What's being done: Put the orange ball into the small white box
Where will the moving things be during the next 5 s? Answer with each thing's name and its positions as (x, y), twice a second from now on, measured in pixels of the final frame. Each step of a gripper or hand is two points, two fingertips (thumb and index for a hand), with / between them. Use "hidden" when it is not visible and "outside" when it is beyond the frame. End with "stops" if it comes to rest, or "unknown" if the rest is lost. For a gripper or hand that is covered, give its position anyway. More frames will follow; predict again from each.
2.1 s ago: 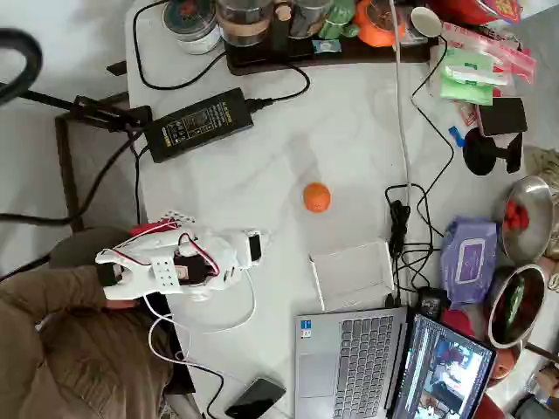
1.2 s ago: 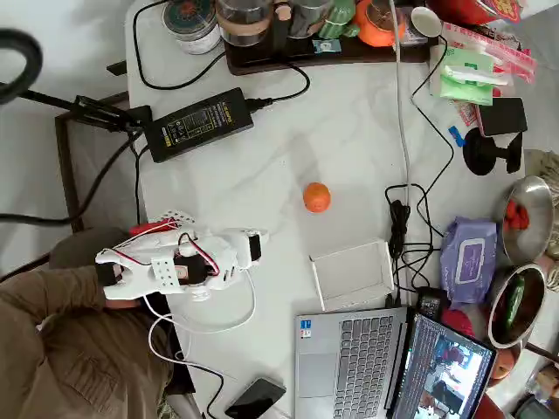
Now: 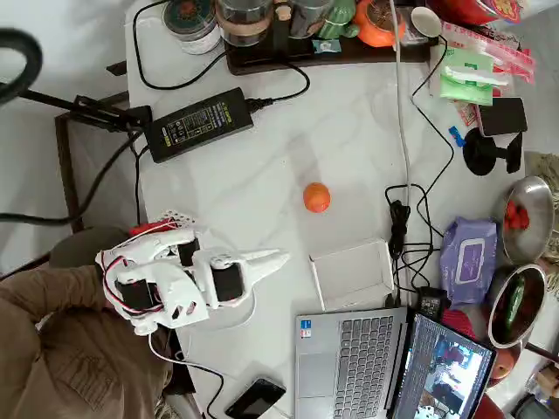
gripper: (287, 254)/(287, 254) (341, 250)/(345, 251) (328, 224)/(332, 224) (323, 218)/(327, 218) (307, 217)/(310, 217) (302, 219)/(306, 219) (300, 217)/(308, 216) (299, 216)/(334, 209) (294, 200)/(328, 189) (294, 209)/(326, 201) (297, 209)/(329, 200)

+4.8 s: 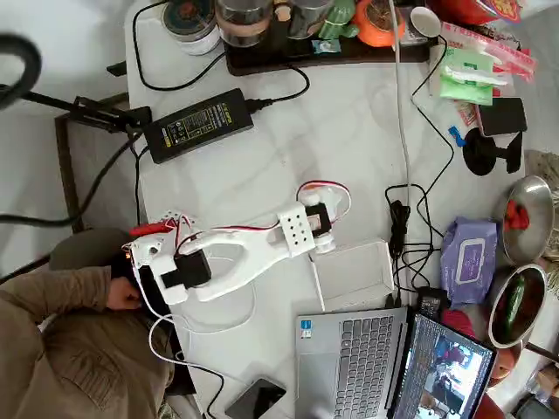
orange ball: (317, 197) (317, 197) (317, 197) (316, 198) (314, 199) (316, 206) (330, 240) (344, 275) (352, 280) (359, 282) (363, 280)
gripper: (296, 209)/(329, 200) (296, 209)/(327, 201) (296, 209)/(327, 201) (292, 209)/(322, 201) (294, 208)/(308, 205) (313, 212)/(328, 209) (330, 250)/(346, 252) (332, 278)/(347, 282) (334, 285)/(348, 289) (346, 283)/(359, 288) (341, 280)/(359, 286)

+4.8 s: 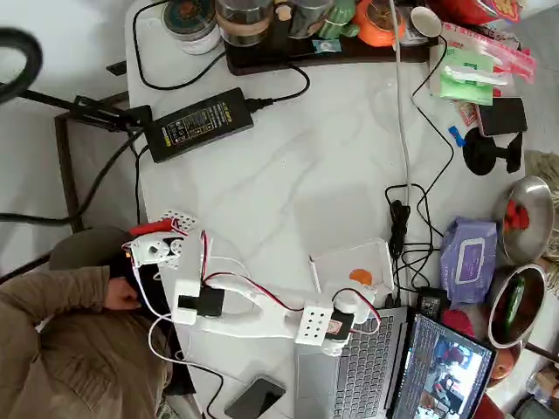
bystander's hand: outside outside outside outside outside outside outside outside outside (521, 301)/(522, 277) (534, 308)/(538, 295)
gripper: (346, 284)/(360, 289) (342, 281)/(372, 290) (342, 286)/(373, 296) (339, 252)/(376, 256) (318, 252)/(356, 256) (306, 250)/(342, 255) (302, 244)/(334, 248) (296, 243)/(325, 248) (285, 240)/(298, 242) (281, 240)/(281, 240) (280, 232)/(280, 232)

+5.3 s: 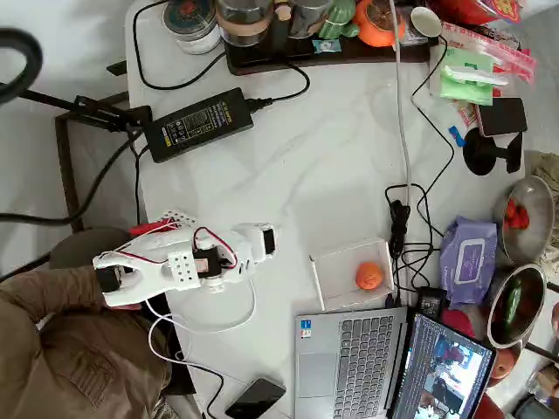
operator's left hand: (141, 307)/(140, 298) (141, 307)/(140, 298) (139, 316)/(142, 305) (141, 325)/(147, 314) (154, 336)/(166, 324) (167, 334)/(176, 326) (152, 290)/(152, 282) (125, 235)/(118, 224) (125, 240)/(119, 227) (114, 265)/(117, 238) (117, 270)/(117, 244)
operator's right hand: outside outside outside outside (4, 334)/(14, 318) outside outside (157, 367)/(177, 366) (143, 367)/(157, 372) (151, 407)/(172, 413) (214, 402)/(229, 416)
bystander's hand: (554, 327)/(554, 317) (533, 326)/(528, 319) outside outside outside outside outside outside outside outside outside

